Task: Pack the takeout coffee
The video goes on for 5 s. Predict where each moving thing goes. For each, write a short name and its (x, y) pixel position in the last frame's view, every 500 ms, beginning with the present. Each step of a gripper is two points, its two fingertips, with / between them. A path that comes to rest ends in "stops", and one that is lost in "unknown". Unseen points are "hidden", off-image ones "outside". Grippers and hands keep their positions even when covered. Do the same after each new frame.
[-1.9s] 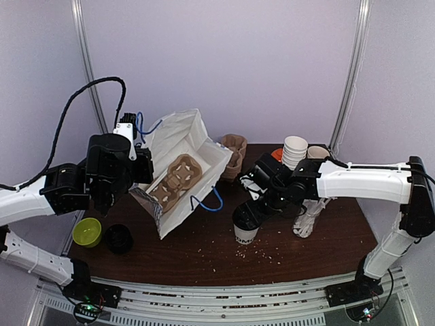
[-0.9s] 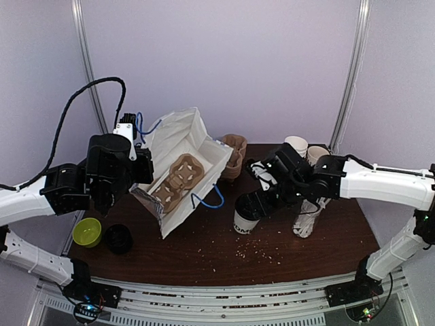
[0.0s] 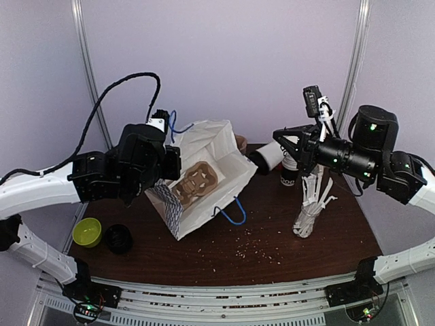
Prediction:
blue checkered paper bag: (198, 178) (202, 175) (198, 172) (189, 170) (183, 171) (180, 171) stops
white coffee cup with black lid: (267, 158) (255, 141) (257, 144) (260, 145) (262, 145) stops
brown cardboard cup carrier: (192, 186) (198, 191) (194, 189) (187, 187) (182, 187) (179, 188) hidden hidden hidden hidden hidden
robot's left gripper: (175, 151)/(175, 151) (178, 154)/(178, 154) (170, 155)/(170, 155) (159, 160)/(159, 160) (153, 166)/(153, 166) (148, 165)/(148, 165) (147, 164)/(147, 164) (153, 164)/(153, 164) (156, 165)/(156, 165) (155, 163)/(155, 163) (149, 164)/(149, 164)
robot's right gripper: (274, 135)/(275, 134) (267, 143)/(267, 143) (268, 147)/(268, 147) (261, 155)/(261, 155) (246, 153)/(265, 148) (247, 121)/(270, 124) (251, 124)/(271, 126) (257, 125)/(277, 130) (254, 129)/(273, 134) (249, 123)/(268, 131) (252, 118)/(270, 130)

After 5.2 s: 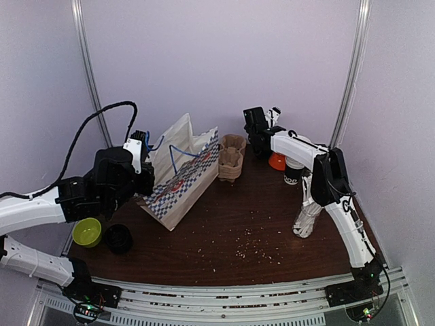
robot's left gripper: (150, 165)/(150, 165) (151, 165)/(151, 165) (151, 165)/(151, 165) (151, 165)/(151, 165) (151, 166)/(151, 166) (156, 167)/(156, 167) stops
robot's right gripper: (257, 122)/(274, 135) (259, 134)/(274, 145) (251, 135)/(265, 145) (245, 132)/(259, 140) (251, 121)/(265, 127) (255, 134)/(268, 138) (255, 134)/(270, 139) (257, 135)/(269, 140) (257, 137)/(262, 140) (252, 136)/(258, 138) (253, 137)/(268, 141)

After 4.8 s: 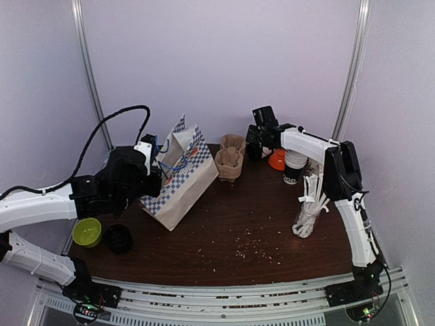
blue checkered paper bag: (177, 175) (177, 175) (177, 175) (176, 175) (174, 174) (171, 173) stops
white coffee cup with black lid: (260, 150) (260, 150) (260, 149) (261, 148) (262, 148) (262, 151) (264, 152) (265, 152) (265, 153) (265, 157) (251, 170)
robot's left gripper: (156, 169)/(156, 169) (157, 170)/(157, 170) (157, 170)/(157, 170) (157, 170)/(157, 170) (151, 169)/(151, 169) (145, 168)/(145, 168) (146, 171)/(146, 171) (147, 171)/(147, 171) (147, 171)/(147, 171) (146, 171)/(146, 171) (138, 167)/(138, 167)
robot's right gripper: (252, 134)/(267, 139) (251, 143)/(265, 147) (255, 147)/(264, 149) (257, 150)/(263, 151) (257, 140)/(262, 140) (250, 138)/(267, 141) (255, 144)/(276, 147) (258, 150)/(277, 153) (259, 155)/(275, 158) (260, 160)/(273, 162) (247, 174)/(264, 175)

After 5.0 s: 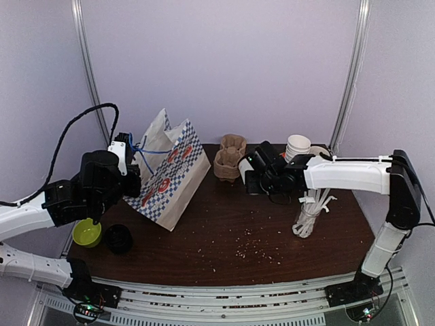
blue checkered paper bag: (167, 172) (164, 172) (164, 173) (164, 174) (160, 178) (155, 182) stops
white coffee cup with black lid: (250, 171) (233, 229) (234, 234) (236, 239) (234, 231) (233, 218) (245, 194) (250, 194) (241, 220) (241, 225) (242, 229)
robot's left gripper: (137, 167)/(137, 167) (137, 170)/(137, 170) (139, 172)/(139, 172) (140, 173)/(140, 173) (140, 172)/(141, 172) (134, 165)/(147, 167) (124, 150)/(149, 153) (181, 158)/(200, 166) (178, 175)/(197, 186) (173, 177)/(192, 187) (174, 177)/(194, 188)
robot's right gripper: (248, 182)/(264, 182) (237, 241)/(251, 233) (232, 257)/(253, 240) (229, 258)/(249, 239) (229, 248)/(244, 235) (228, 229)/(244, 217) (236, 207)/(251, 195) (242, 205)/(257, 189) (233, 231)/(249, 219) (231, 234)/(248, 224) (232, 242)/(252, 230)

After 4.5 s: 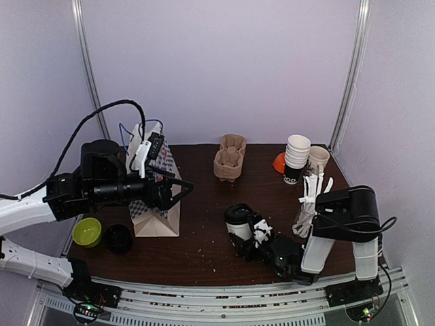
white coffee cup with black lid: (241, 225) (242, 230) (243, 234) stops
robot's left gripper: (173, 177)/(192, 187) (174, 177)/(194, 188) (172, 176)/(193, 186) (157, 165)/(180, 174) (138, 148)/(163, 158) (130, 145)/(157, 156) (128, 148)/(155, 159) (128, 149)/(155, 160) (122, 148)/(149, 157) stops
robot's right gripper: (231, 234)/(248, 224) (232, 242)/(252, 230) (236, 247)/(260, 230) (256, 205)/(283, 191) (235, 215)/(260, 198) (232, 228)/(254, 211) (235, 230)/(254, 215) (237, 233)/(255, 220) (238, 233)/(254, 220) (236, 237)/(259, 219) (235, 230)/(258, 211)

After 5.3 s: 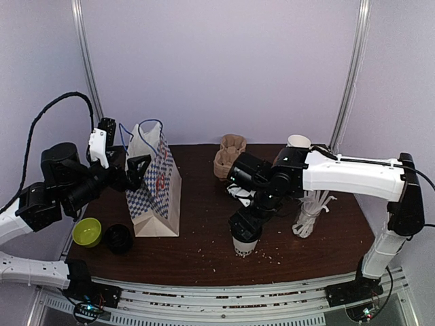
robot's left gripper: (122, 149)/(150, 158) (123, 150)/(150, 159) (122, 150)/(150, 159) (123, 150)/(151, 160) (122, 151)/(150, 160) (123, 151)/(150, 161) (123, 151)/(150, 161) (123, 152)/(150, 161) (123, 153)/(151, 162) (121, 152)/(148, 161) (112, 152)/(141, 159)
robot's right gripper: (237, 234)/(260, 215) (236, 238)/(258, 219) (236, 239)/(258, 219) (235, 235)/(258, 215) (237, 239)/(259, 219) (239, 239)/(261, 219) (237, 236)/(259, 216) (239, 240)/(261, 221) (240, 240)/(262, 221) (240, 242)/(261, 224) (239, 241)/(259, 224)

